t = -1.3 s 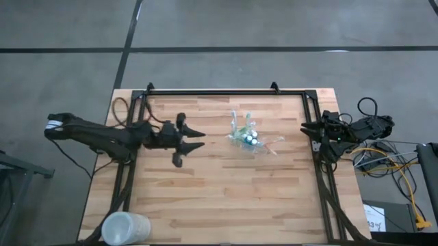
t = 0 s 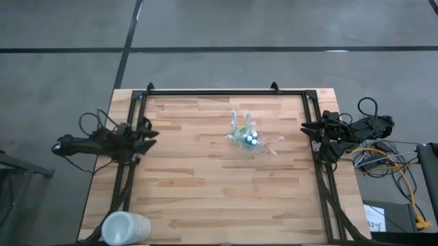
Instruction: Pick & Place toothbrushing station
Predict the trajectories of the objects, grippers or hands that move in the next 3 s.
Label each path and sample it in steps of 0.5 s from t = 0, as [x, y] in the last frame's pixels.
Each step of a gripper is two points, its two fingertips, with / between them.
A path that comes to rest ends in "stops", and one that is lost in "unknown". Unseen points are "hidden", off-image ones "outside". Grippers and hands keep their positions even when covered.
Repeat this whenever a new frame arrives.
robot's left gripper: [159, 133]/[156, 140] [165, 138]/[163, 145] stops

